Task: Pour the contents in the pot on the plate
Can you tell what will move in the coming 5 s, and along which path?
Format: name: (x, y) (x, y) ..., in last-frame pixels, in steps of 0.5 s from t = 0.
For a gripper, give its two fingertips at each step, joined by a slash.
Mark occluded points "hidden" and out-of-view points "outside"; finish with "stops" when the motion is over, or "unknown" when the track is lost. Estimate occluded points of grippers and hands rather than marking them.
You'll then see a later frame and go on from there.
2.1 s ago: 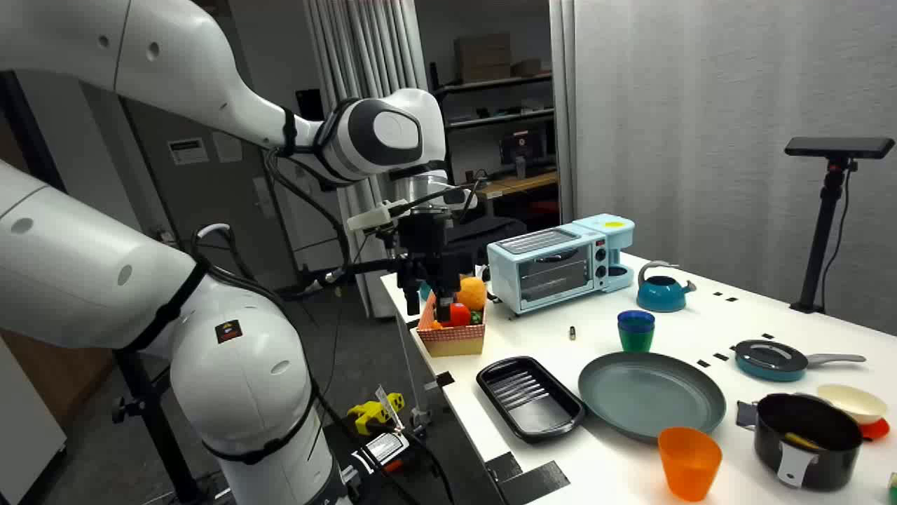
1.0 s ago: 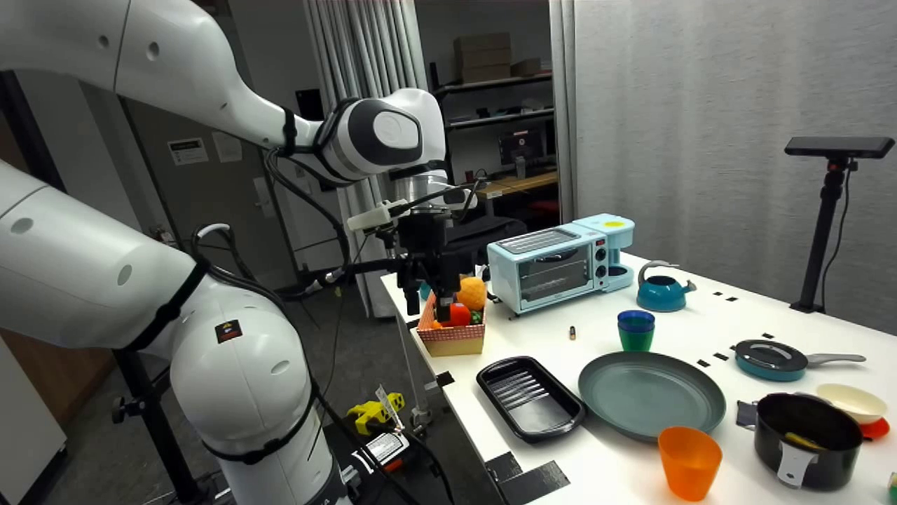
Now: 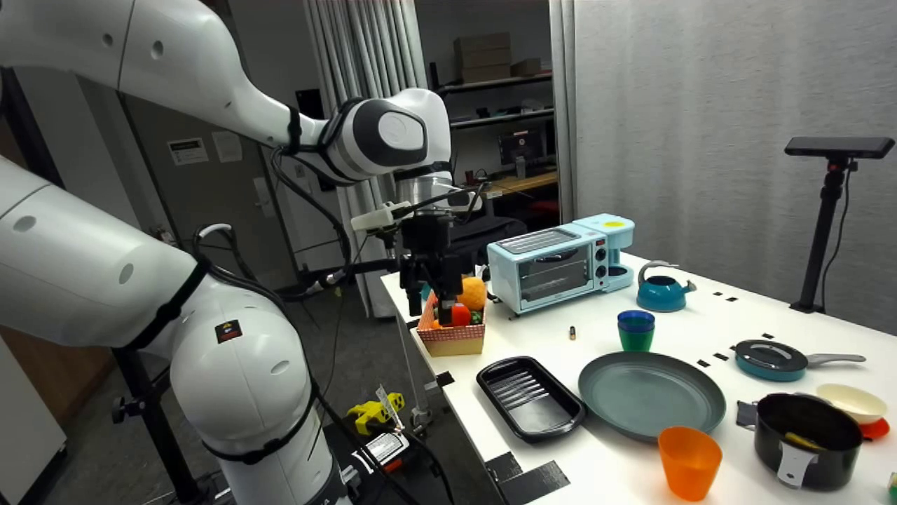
gripper: (447, 322)/(419, 315) (470, 338)/(444, 324) (530, 370)/(501, 343) (602, 386)/(560, 353) (634, 395)/(587, 360) (634, 395)/(587, 360) (654, 417)/(605, 377) (779, 465)/(703, 411) (894, 471)/(782, 426) (873, 435)/(772, 404) (879, 438)/(777, 407)

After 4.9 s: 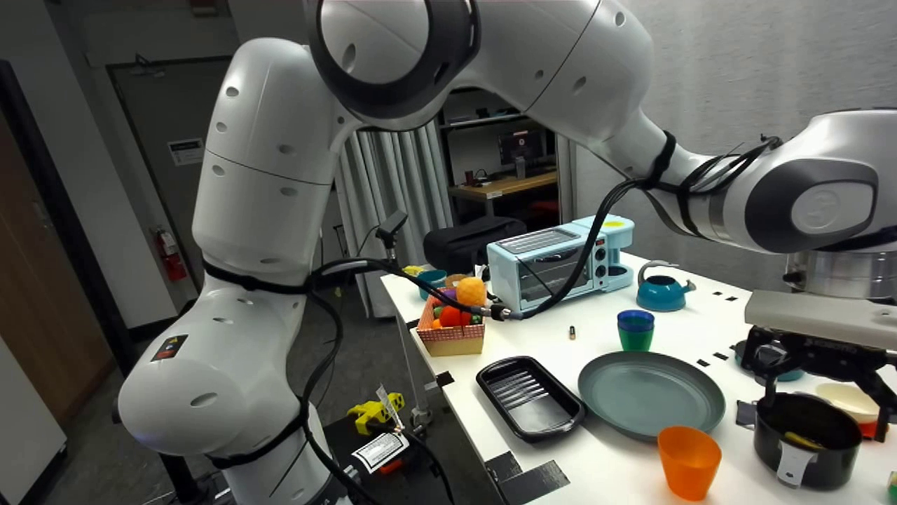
gripper: (879, 438)/(776, 407) (866, 435)/(769, 406) (820, 434)/(735, 405) (799, 456)/(722, 423) (817, 465)/(737, 430) (838, 470)/(755, 435) (829, 466)/(748, 436) (831, 476)/(749, 446) (839, 484)/(756, 453) (821, 477)/(778, 461) (817, 477)/(786, 465)

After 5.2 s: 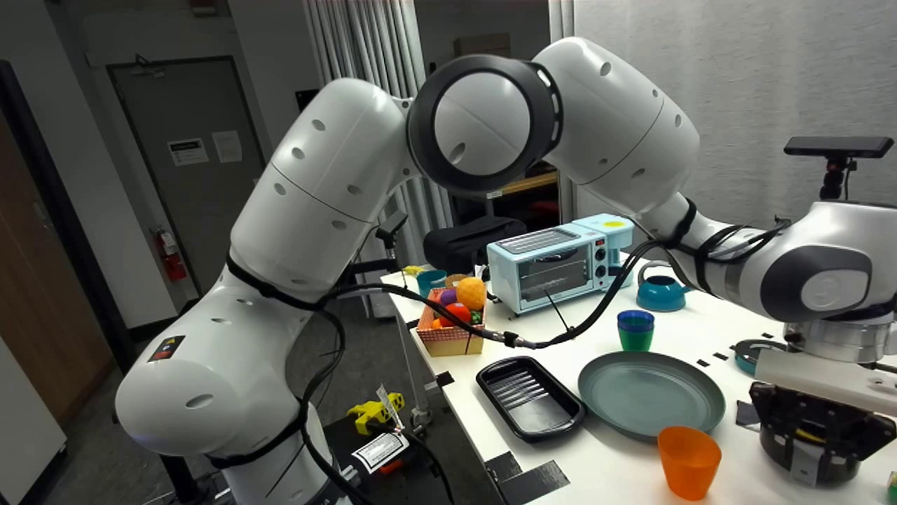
black pot with grey handle: (812, 436) (821, 385) (782, 365) (739, 346) (697, 328) (718, 284) (739, 239) (705, 228) (707, 270) (722, 270) (738, 251)
yellow toy fry: (809, 436) (818, 384) hidden hidden hidden hidden hidden hidden hidden hidden hidden
gripper: (823, 474)/(791, 463) (839, 422)/(805, 414) (774, 365)/(747, 362) (718, 346)/(696, 348) (720, 354)/(699, 359) (758, 319)/(737, 329) (761, 263)/(743, 276) (711, 240)/(700, 254) (708, 294)/(699, 307) (734, 318)/(727, 332) (752, 289)/(749, 304)

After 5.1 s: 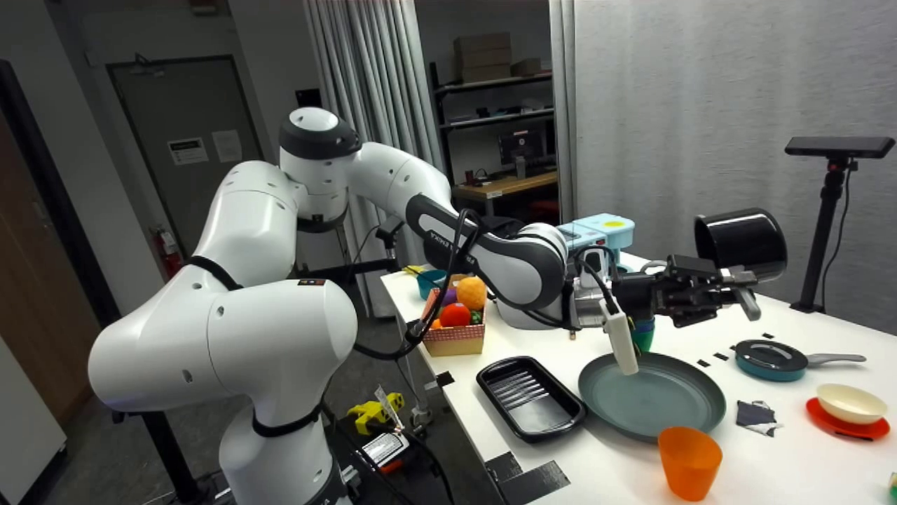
black pot with grey handle: (740, 248) (708, 211) (720, 218) (807, 240) (834, 251) (843, 260) (760, 320) (727, 330) (801, 292) (827, 306) (803, 334)
yellow toy fry: hidden (642, 397) (656, 412) (667, 414) stops
yellow toy fry: hidden (582, 407) (549, 416) stops
yellow toy fry: hidden (589, 393) (606, 407) stops
yellow toy fry: hidden (600, 410) (622, 421) stops
gripper: (751, 280)/(749, 296) (727, 235)/(732, 248) (732, 242)/(736, 255) (818, 280)/(811, 293) (878, 299)/(855, 308) (849, 304)/(820, 306) (752, 365)/(728, 361) (710, 370)/(689, 364) (781, 324)/(754, 318) (836, 335)/(804, 328) (796, 366)/(769, 358)

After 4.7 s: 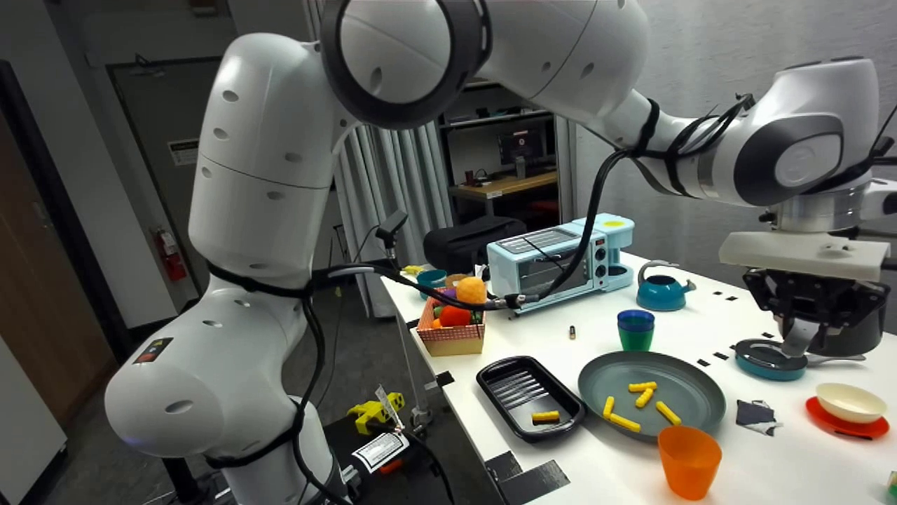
black pot with grey handle: (833, 314) (790, 345) (763, 376) (766, 385) (763, 387) (753, 389) (744, 389) stops
large grey-green plate: (652, 394) (652, 394) (652, 394) (653, 395) (649, 393) (642, 388) stops
yellow toy fry: (669, 414) (669, 414) (669, 414) (670, 414) (666, 411) (658, 405) (652, 401) stops
yellow toy fry: (608, 408) (608, 408) (609, 408) (611, 409) (608, 406) (601, 399) (596, 394) stops
yellow toy fry: (625, 422) (625, 422) (625, 422) (628, 423) (625, 421) (617, 414) (610, 408) stops
yellow toy fry: (645, 398) (645, 398) (645, 399) (646, 400) (642, 396) (636, 391) stops
gripper: (824, 347)/(794, 340) (785, 375)/(759, 367) (757, 405)/(733, 396) (767, 413)/(742, 404) (776, 424)/(750, 414) (748, 416)/(724, 408) (740, 437)/(717, 427) (754, 452)/(709, 431) (795, 442)/(724, 414) (843, 398)/(761, 375) (829, 339)/(750, 330)

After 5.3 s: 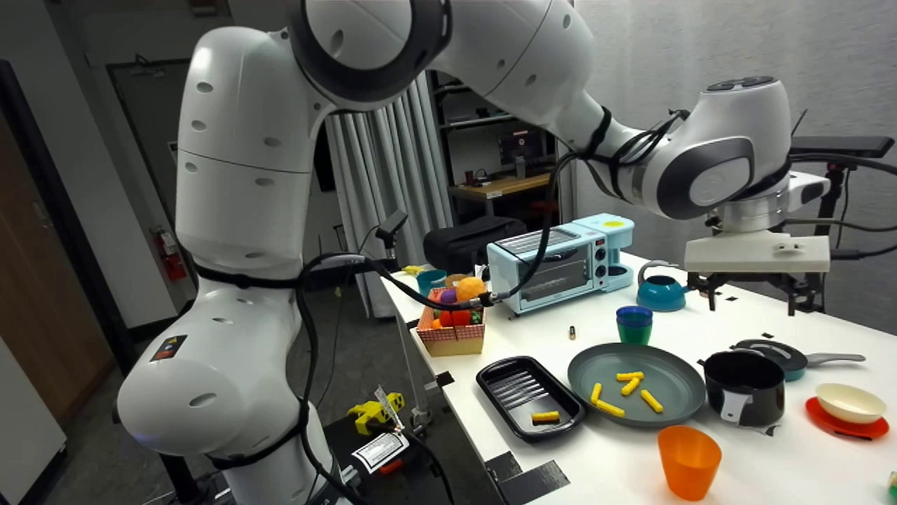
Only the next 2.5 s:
gripper: (791, 313)/(719, 309) (737, 287)/(673, 288) (723, 286)/(660, 286) stops

